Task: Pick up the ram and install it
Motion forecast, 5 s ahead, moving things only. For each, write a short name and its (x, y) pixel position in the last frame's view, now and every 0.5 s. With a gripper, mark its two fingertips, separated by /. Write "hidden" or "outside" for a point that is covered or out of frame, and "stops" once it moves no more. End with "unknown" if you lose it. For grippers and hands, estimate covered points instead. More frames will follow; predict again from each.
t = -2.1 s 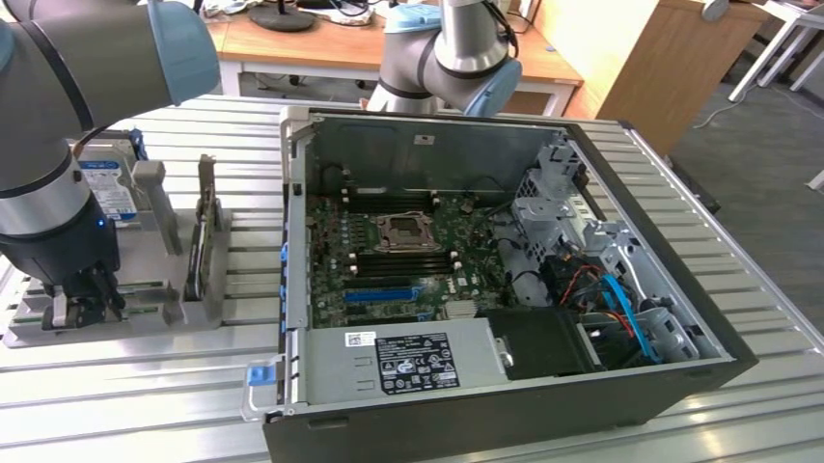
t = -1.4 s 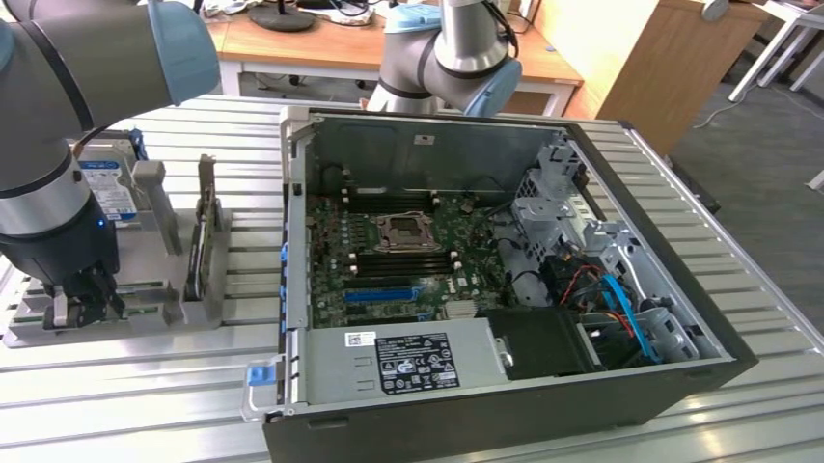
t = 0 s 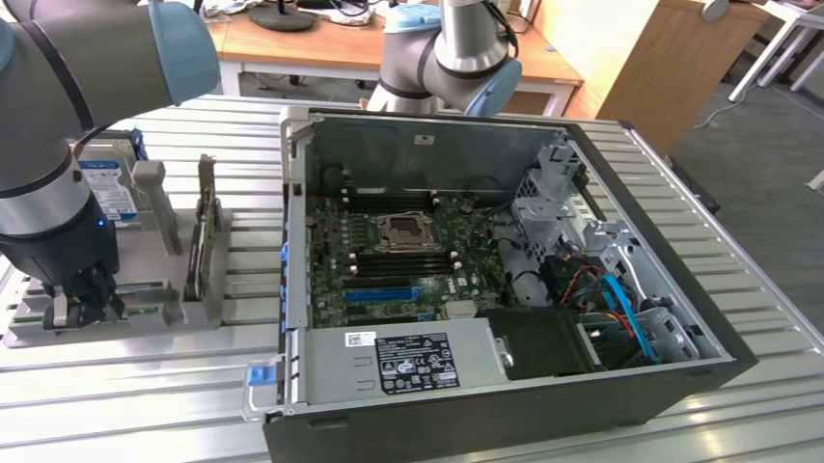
green RAM stick: (89, 316) (89, 316) (88, 315) (86, 314) (82, 309) (78, 302) (73, 295) (69, 288) (65, 281) (62, 273) (57, 265)
black robot gripper: (112, 316)/(113, 313) (112, 316)/(113, 313) (111, 315)/(112, 311) (108, 313)/(109, 309) (104, 307)/(106, 304) (100, 301)/(102, 297) (96, 294)/(97, 290) (92, 286)/(93, 282) (87, 279)/(89, 275) (83, 271)/(85, 267) (78, 263)/(80, 259)

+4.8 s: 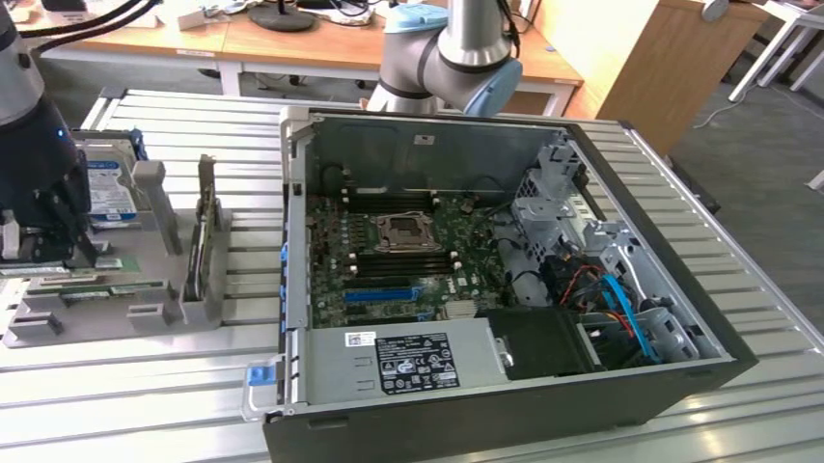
green RAM stick: (59, 269) (54, 260) (49, 252) (44, 243) (39, 234) (34, 225) (29, 217) (24, 208) (19, 200) (14, 193) (10, 186)
black robot gripper: (80, 266)/(82, 262) (75, 258)/(77, 254) (70, 249)/(72, 245) (65, 240)/(68, 236) (60, 231)/(62, 227) (54, 222)/(57, 218) (50, 214)/(52, 210) (45, 206)/(48, 203) (41, 199)/(43, 195) (36, 190)/(39, 186) (31, 184)/(34, 180)

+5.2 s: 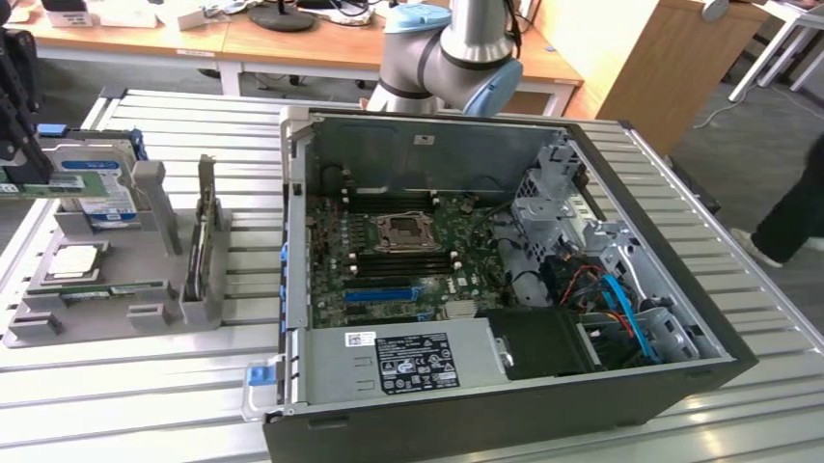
green RAM stick: (8, 184) (7, 182) (6, 181) (6, 181) (31, 181) (55, 181) (68, 181) (80, 181) (94, 181) (110, 181) (125, 181)
black robot gripper: (30, 181)/(32, 177) (29, 180)/(31, 176) (28, 179)/(31, 175) (28, 179)/(31, 175) (55, 179)/(58, 176) (82, 180)/(85, 176) (96, 180)/(98, 176) (109, 180)/(112, 176) (124, 180)/(126, 176) (140, 180)/(142, 176) (154, 180)/(157, 176)

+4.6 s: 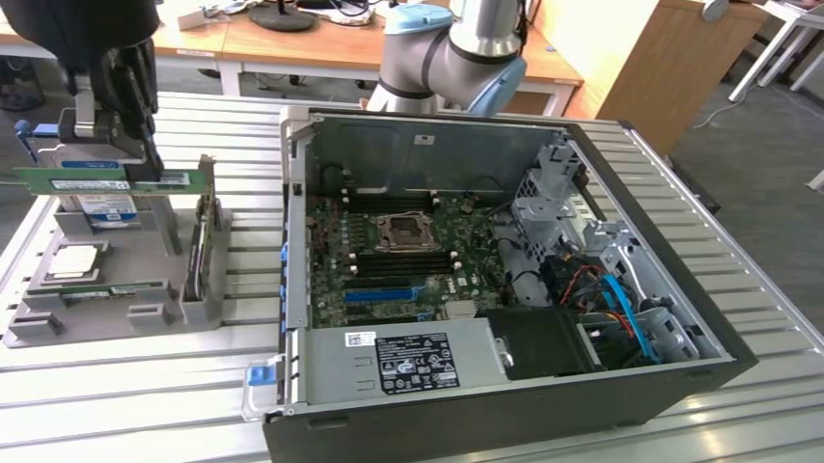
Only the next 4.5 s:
green RAM stick: (113, 181) (128, 181) (142, 181) (156, 182) (170, 182) (184, 182) (198, 183) (213, 183) (228, 183) (239, 183)
black robot gripper: (143, 180)/(146, 176) (157, 180)/(160, 176) (172, 180)/(174, 176) (185, 181)/(187, 177) (199, 181)/(200, 177) (212, 181)/(214, 177) (226, 181)/(228, 177) (241, 181)/(243, 177) (256, 181)/(257, 177) (268, 181)/(269, 177)

